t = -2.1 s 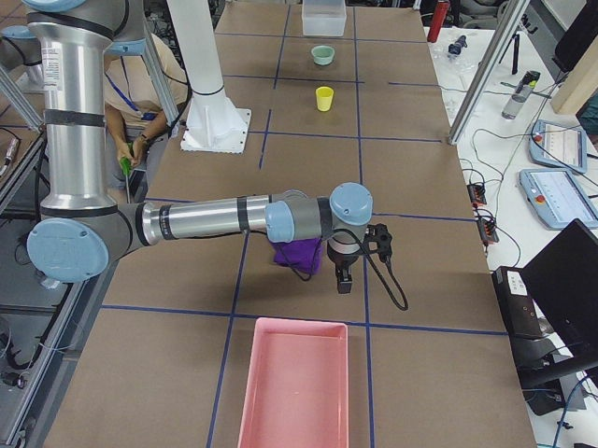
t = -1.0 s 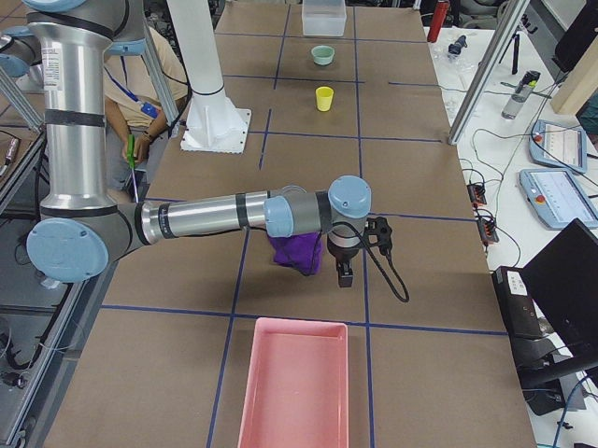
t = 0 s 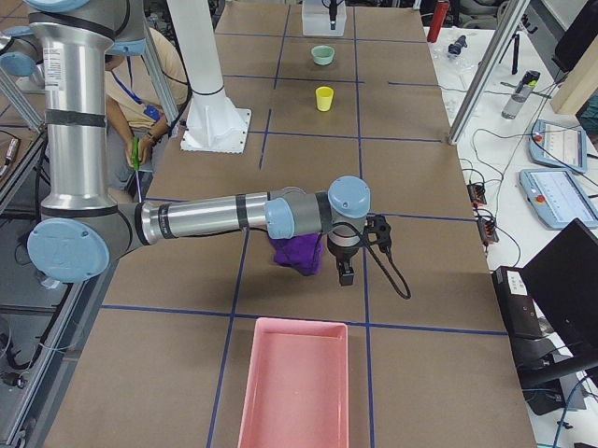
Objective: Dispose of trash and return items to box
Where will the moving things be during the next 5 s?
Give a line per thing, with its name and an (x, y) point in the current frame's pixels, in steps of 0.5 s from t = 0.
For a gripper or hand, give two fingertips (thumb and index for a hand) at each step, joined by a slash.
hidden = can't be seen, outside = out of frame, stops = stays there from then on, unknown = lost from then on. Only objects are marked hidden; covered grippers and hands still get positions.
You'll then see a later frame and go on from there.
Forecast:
yellow cup: (324, 98) (324, 98) (324, 98) (323, 97) (322, 96) (321, 94) (326, 59) (331, 20) (330, 7) (325, 9) (320, 12)
hand on the left: (135, 152)/(133, 164) (135, 155)/(134, 167) (136, 158)/(134, 170) (134, 158)/(132, 170) (131, 156)/(129, 168) (128, 155)/(126, 166) stops
robot's left gripper: (332, 29)/(332, 34) (324, 66)/(326, 73) (321, 76)/(323, 87) (318, 85)/(319, 96) (318, 94)/(319, 101) (320, 96)/(320, 96) (336, 56)/(336, 57) (336, 15)/(336, 15) outside (325, 4)/(325, 4) (319, 14)/(319, 14)
robot's right gripper: (338, 251)/(343, 281) (338, 248)/(345, 277) (336, 246)/(343, 276) (336, 246)/(343, 275) (335, 247)/(342, 276) (335, 247)/(342, 276) (335, 241)/(343, 269) (334, 237)/(342, 264) stops

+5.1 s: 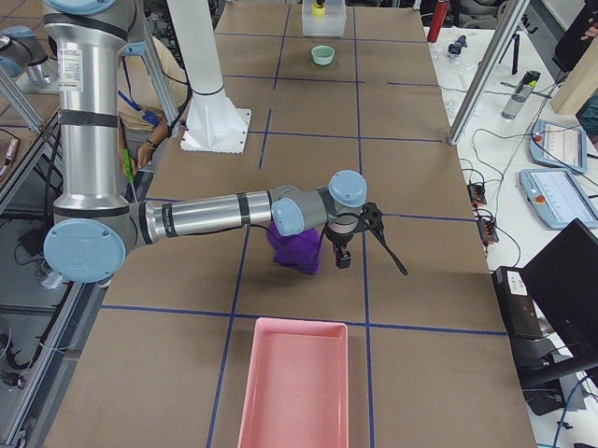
purple cloth: (296, 247) (296, 247) (296, 247) (296, 247) (296, 247) (296, 247) (301, 240) (310, 227) (313, 261) (313, 324) (311, 367)
hand on the left: (127, 159)/(124, 169) outside outside outside outside outside outside (134, 145)/(132, 155) stops
hand on the right: (137, 159)/(137, 168) (136, 155)/(137, 163) (135, 151)/(136, 159) (129, 139)/(130, 147) outside outside outside (129, 60)/(124, 55) stops
robot's left gripper: (319, 15)/(318, 15) (317, 19)/(316, 19) (322, 16)/(319, 18) outside/(334, 4) (341, 5)/(339, 11) (338, 22)/(337, 27) (332, 35)/(331, 40) (329, 41)/(328, 47) (328, 42)/(326, 48) (327, 44)/(326, 50) (325, 48)/(324, 55)
robot's right gripper: (332, 237)/(339, 264) (331, 238)/(338, 265) (332, 236)/(338, 262) (324, 228)/(325, 254) (310, 225)/(307, 249) (305, 226)/(302, 248) (303, 233)/(302, 240) (313, 212)/(313, 213) (319, 232)/(318, 234) (314, 296)/(314, 298) (321, 363)/(321, 365)

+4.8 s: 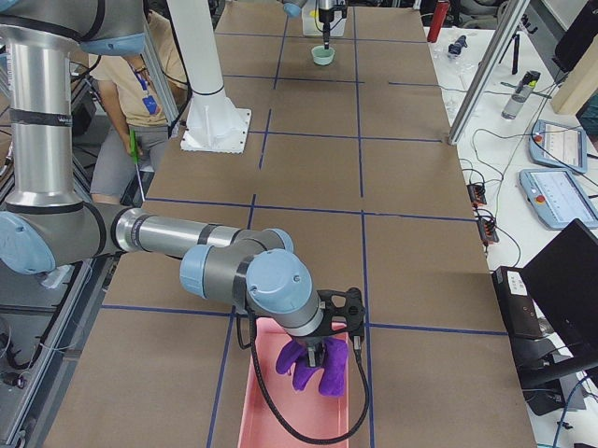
pale green bowl: (322, 55) (323, 56) (323, 56) (323, 57) hidden hidden hidden hidden hidden hidden (323, 10)
purple cloth: (313, 364) (309, 372) (304, 380) (300, 388) stops
robot's left gripper: (326, 46)/(325, 52) (324, 53)/(323, 61) (322, 63)/(322, 71) (322, 67)/(322, 68) (321, 49)/(321, 50) (333, 9)/(333, 10) outside outside (324, 3)/(323, 3) (324, 2)/(323, 5) outside/(327, 3)
robot's right gripper: (322, 342)/(322, 344) (315, 381)/(315, 384) (313, 376)/(313, 379) (314, 351)/(317, 383) (325, 321)/(330, 360) (336, 284)/(339, 319) (340, 249)/(343, 281) (337, 232)/(339, 263) stops

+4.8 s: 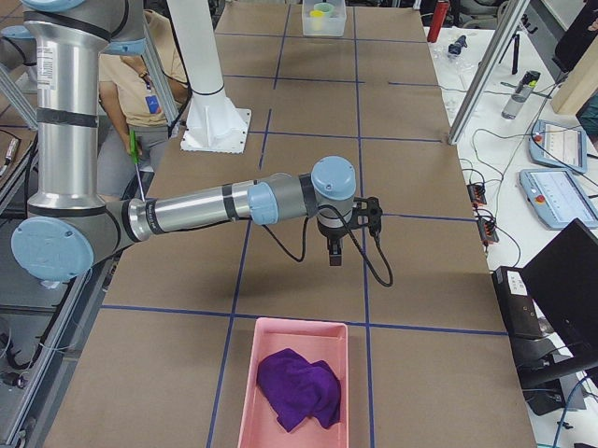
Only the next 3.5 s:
robot's right gripper: (334, 230)/(335, 260) (336, 232)/(339, 262) (336, 233)/(340, 262) (334, 233)/(337, 262) (332, 235)/(335, 264) (328, 238)/(330, 267) stops

